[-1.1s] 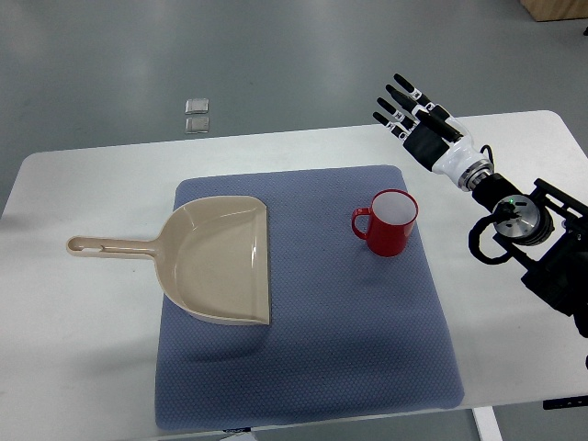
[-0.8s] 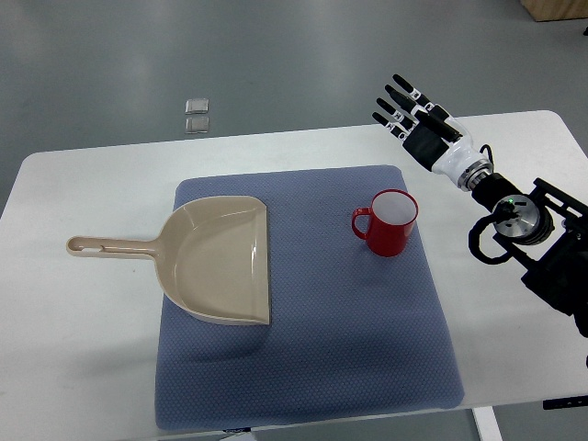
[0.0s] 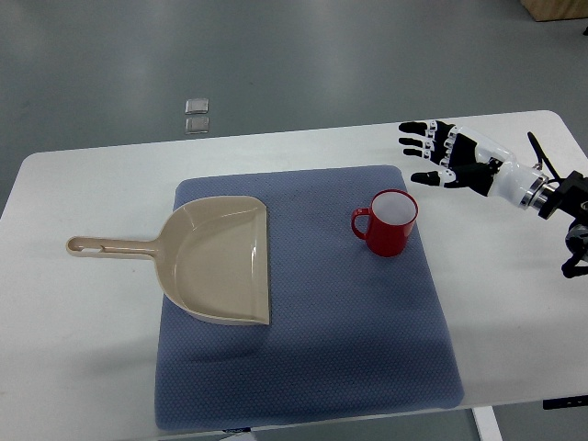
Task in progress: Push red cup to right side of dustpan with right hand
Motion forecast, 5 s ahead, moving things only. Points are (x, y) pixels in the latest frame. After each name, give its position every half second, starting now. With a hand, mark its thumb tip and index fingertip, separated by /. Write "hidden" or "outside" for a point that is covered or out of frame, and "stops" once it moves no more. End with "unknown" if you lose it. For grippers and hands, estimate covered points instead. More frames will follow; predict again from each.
red cup: (390, 223) (390, 223) (390, 223) (377, 226) (364, 229) (339, 233) (322, 236) (328, 238) (335, 236) (329, 237) (319, 240)
right robot hand: (412, 177)/(404, 152) (401, 235)/(379, 180) (386, 241)/(370, 187) (367, 243)/(355, 190) (349, 246)/(340, 193) (323, 247)/(317, 193) (309, 251)/(303, 196) (315, 260)/(311, 206) (317, 258)/(316, 205) (308, 257)/(309, 205) (299, 259)/(300, 208)

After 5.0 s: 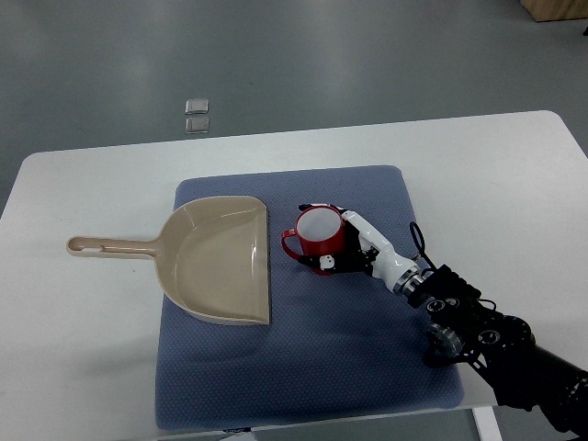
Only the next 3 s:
red cup: (319, 240) (312, 246) (306, 252) (304, 254) (308, 246) (309, 253) (310, 259)
right robot hand: (299, 259)/(300, 208) (291, 266)/(291, 213) (284, 271)/(283, 216) (282, 269)/(282, 214) (306, 232)/(308, 182) (360, 191)/(346, 161) (395, 167)/(369, 152)

